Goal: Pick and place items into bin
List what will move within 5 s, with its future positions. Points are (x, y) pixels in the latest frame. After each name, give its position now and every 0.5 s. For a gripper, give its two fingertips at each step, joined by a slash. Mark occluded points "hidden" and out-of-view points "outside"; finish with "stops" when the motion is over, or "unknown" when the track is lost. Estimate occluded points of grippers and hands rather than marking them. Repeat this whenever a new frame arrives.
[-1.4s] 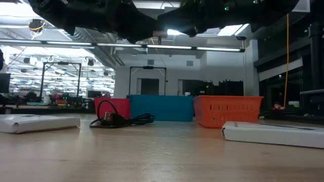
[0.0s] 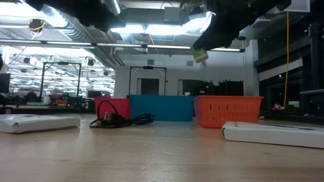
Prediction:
small green plug adapter: (200, 54) (212, 60) (219, 77) (221, 97) (221, 108) hidden hidden hidden hidden hidden hidden
robot's left gripper: (125, 26)/(125, 26) (124, 29)/(124, 29) (124, 29)/(124, 29) (124, 29)/(124, 29) (124, 29)/(124, 29) (124, 29)/(124, 29) (123, 29)/(123, 29) (98, 32)/(98, 32) (45, 47)/(45, 47) outside outside
robot's right gripper: (195, 47)/(196, 50) (206, 51)/(208, 55) (211, 77)/(214, 79) (215, 99)/(217, 99) (214, 103)/(218, 104) (211, 78)/(213, 80) (185, 33)/(185, 35) (169, 18)/(169, 20) (130, 21)/(130, 23) (104, 44)/(105, 45) (103, 44)/(103, 44)

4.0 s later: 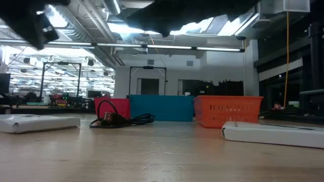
robot's left gripper: (41, 50)/(41, 50) outside outside outside outside outside outside outside outside outside outside
robot's right gripper: (127, 22)/(127, 24) (104, 45)/(105, 46) (103, 43)/(103, 44) (95, 46)/(96, 48) (83, 42)/(87, 45) (81, 53)/(86, 55) (81, 53)/(86, 55) (81, 53)/(86, 55) (88, 62)/(94, 61) (85, 66)/(91, 64) (78, 114)/(80, 99)

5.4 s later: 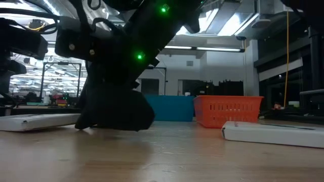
flat white box: (39, 122) (40, 121) (38, 117) (35, 109) (33, 101) (37, 98) (61, 79) (98, 49) (129, 35) (152, 45) (160, 55)
robot's left gripper: outside outside outside outside (2, 90)/(2, 90) (39, 51)/(39, 51) (50, 41)/(50, 41) (59, 32)/(59, 32) (73, 31)/(73, 31) (100, 39)/(100, 39) (110, 54)/(110, 53)
robot's right gripper: (81, 124)/(81, 106) (77, 121)/(78, 103) (68, 114)/(69, 97) (65, 105)/(66, 97) (64, 99)/(64, 97) (70, 100)/(70, 100) (92, 57)/(92, 57) (129, 50)/(129, 50) (158, 41)/(158, 41) (171, 52)/(171, 52) (175, 61)/(175, 61)

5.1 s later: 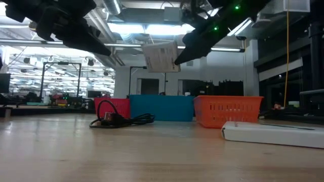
flat white box: (161, 57) (168, 59) (168, 75) (169, 90) (170, 100) hidden hidden hidden hidden hidden hidden
robot's left gripper: (110, 54)/(110, 54) (111, 54)/(111, 54) (111, 55)/(111, 55) (111, 55)/(111, 55) (111, 55)/(111, 55) (111, 55)/(111, 55) (111, 55)/(111, 55) (111, 55)/(111, 55) (110, 55)/(110, 55) (104, 51)/(104, 50) (117, 68)/(117, 68)
robot's right gripper: (176, 62)/(176, 62) (182, 60)/(182, 60) (181, 74)/(181, 74) (180, 86)/(180, 86) (181, 97)/(181, 97) (181, 99)/(180, 97) (177, 98)/(177, 96) (169, 68)/(170, 66) (163, 50)/(163, 50) (176, 48)/(176, 48) (192, 47)/(192, 47)

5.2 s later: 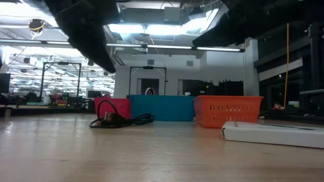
coiled black cable: (120, 118) (120, 118) (120, 118) (120, 118) (120, 118) (118, 118) (109, 116) (111, 79) (113, 72) (114, 64) (116, 60)
robot's left gripper: (114, 72)/(114, 72) (129, 55)/(129, 55) (125, 77)/(127, 75) (126, 88)/(133, 84) (129, 114)/(136, 112) (123, 126)/(126, 127) (114, 123)/(114, 123) (118, 83)/(117, 83) (121, 64)/(120, 63) (119, 64)/(118, 63) (125, 53)/(124, 52)
robot's right gripper: (193, 43)/(193, 43) (196, 51)/(196, 51) (199, 58)/(199, 58) (200, 59)/(200, 59) (200, 59)/(200, 60) (200, 60)/(200, 60) (200, 60)/(200, 61) (201, 62)/(201, 63) (202, 63)/(202, 63) (198, 55)/(198, 56) (194, 41)/(194, 42)

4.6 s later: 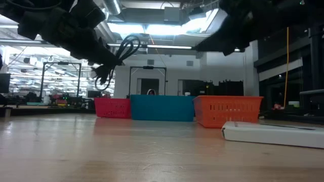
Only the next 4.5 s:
coiled black cable: (114, 63) (116, 59) (118, 64) (118, 79) (118, 93) hidden hidden hidden hidden hidden
robot's left gripper: (121, 63)/(120, 62) (123, 58)/(123, 57) (124, 59)/(125, 59) (126, 80)/(127, 80) (123, 93)/(124, 93) (122, 97)/(125, 97) (124, 90)/(128, 90) (135, 60)/(137, 58) (151, 43)/(150, 42) (158, 48)/(158, 48)
robot's right gripper: (196, 48)/(196, 48) (193, 39)/(193, 40) (188, 44)/(188, 44) (191, 58)/(191, 58) (192, 60)/(192, 60) (192, 60)/(192, 60) (192, 60)/(192, 60) (191, 59)/(191, 59) (191, 58)/(191, 58) (196, 56)/(196, 57)

